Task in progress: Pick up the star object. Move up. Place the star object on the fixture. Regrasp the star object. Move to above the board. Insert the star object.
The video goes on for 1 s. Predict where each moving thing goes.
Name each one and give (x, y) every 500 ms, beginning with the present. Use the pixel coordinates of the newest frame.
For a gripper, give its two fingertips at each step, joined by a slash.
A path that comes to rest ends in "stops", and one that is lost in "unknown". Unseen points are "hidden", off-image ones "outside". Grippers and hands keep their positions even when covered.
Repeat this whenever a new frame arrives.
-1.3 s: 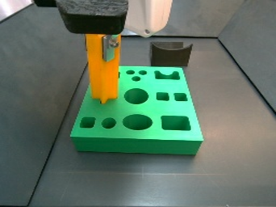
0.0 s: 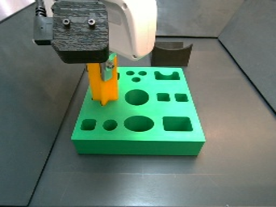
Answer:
orange star peg: (103, 88) (101, 88) (94, 86)
gripper: (107, 79)/(94, 71) (104, 80)/(90, 73) (98, 79)/(85, 73)

